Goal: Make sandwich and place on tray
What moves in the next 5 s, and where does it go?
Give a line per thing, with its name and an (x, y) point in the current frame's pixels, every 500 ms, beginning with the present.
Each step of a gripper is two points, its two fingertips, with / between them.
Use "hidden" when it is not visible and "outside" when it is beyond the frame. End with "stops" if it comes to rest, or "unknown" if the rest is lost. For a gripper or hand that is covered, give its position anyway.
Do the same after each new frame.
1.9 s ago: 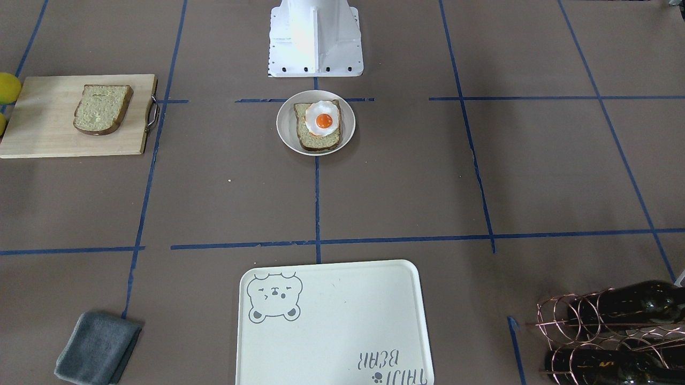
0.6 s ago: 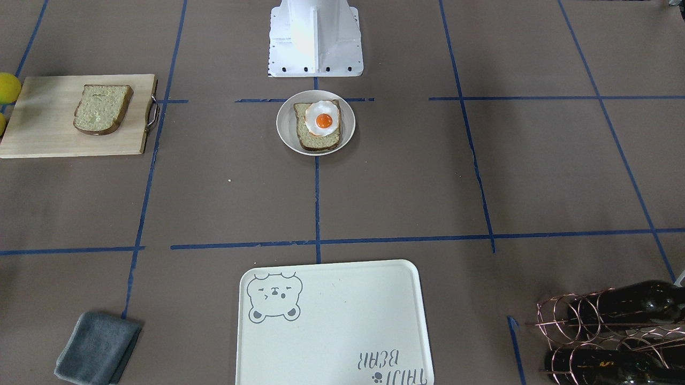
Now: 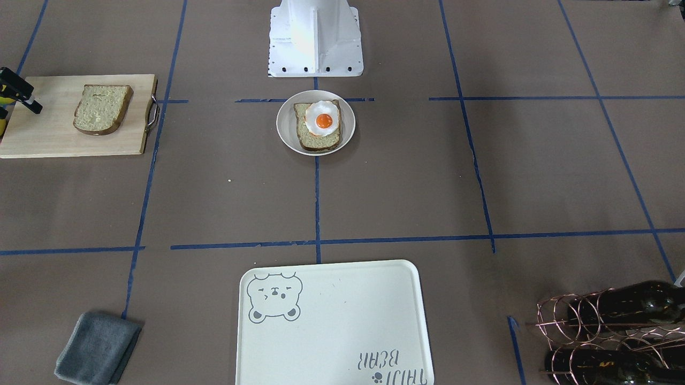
plain bread slice: (103, 109) (103, 109) (103, 109) (103, 109) (105, 108) (108, 107) (113, 104) (118, 100) (130, 103) (161, 112) (216, 112)
robot's right gripper: (41, 111)/(9, 116) (74, 114)/(46, 118) (91, 116)/(65, 120) (89, 115)/(68, 117) (91, 113)/(73, 116) (89, 114)/(79, 115) (84, 110)/(83, 110) (89, 102)/(89, 102) (104, 101)/(104, 102) (133, 110)/(132, 110) (192, 113)/(192, 113)

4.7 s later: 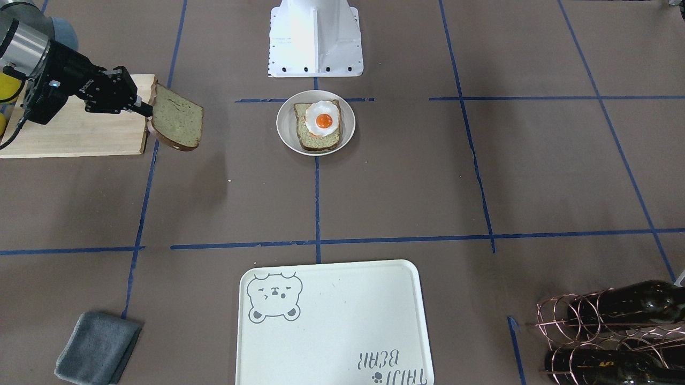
plain bread slice: (177, 117) (242, 108) (308, 100) (321, 104) (320, 111) (319, 117) stops
robot's left gripper: outside outside outside outside outside outside outside outside outside/(667, 131) (581, 156)/(548, 132) (468, 129)/(438, 110)
robot's right gripper: (151, 113)/(151, 113) (227, 110)/(227, 110) (301, 97)/(301, 97) (308, 104)/(308, 105) (302, 119)/(302, 119) (300, 127)/(287, 132) (277, 145)/(245, 154) (175, 182)/(136, 193) (15, 209)/outside outside outside

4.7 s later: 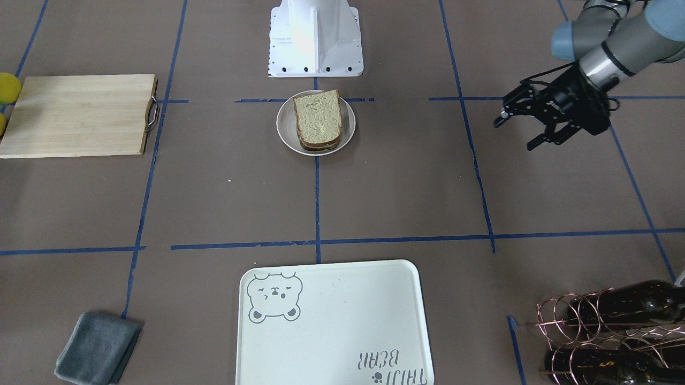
plain bread slice: (318, 117) (317, 117) (316, 117) (316, 118) (314, 118) (311, 119) (311, 119) (311, 120) (312, 130) (325, 182) (336, 240)
round white plate: (316, 123) (316, 123) (316, 123) (316, 123) (315, 123) (314, 123) (314, 123) (312, 125) (315, 133) (329, 183) (340, 240)
bread slice with egg topping: (318, 125) (318, 125) (318, 125) (318, 125) (316, 125) (315, 125) (315, 125) (314, 127) (317, 136) (331, 186) (341, 242)
robot's left gripper: (531, 150)/(499, 127) (437, 116)/(407, 100) (385, 113)/(354, 105) (362, 127)/(341, 123) (356, 129)/(341, 126) (353, 126)/(343, 124) (354, 127)/(344, 125) (350, 127)/(347, 126) (350, 128)/(348, 128) (378, 168)/(376, 168) (387, 250)/(385, 250)

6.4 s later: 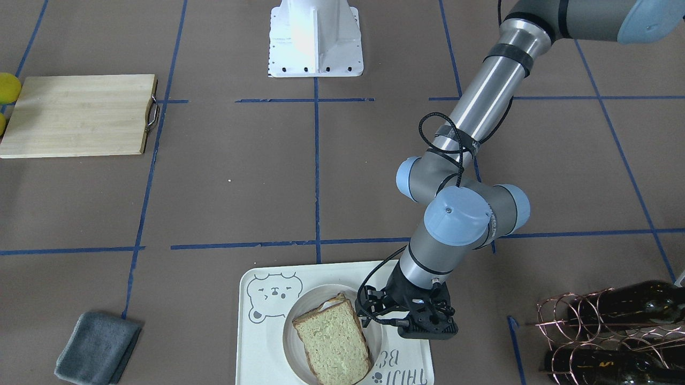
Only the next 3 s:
robot's left gripper: (399, 329)/(364, 327) (455, 296)/(410, 286) (545, 228)/(500, 212) outside/(662, 180) outside outside outside

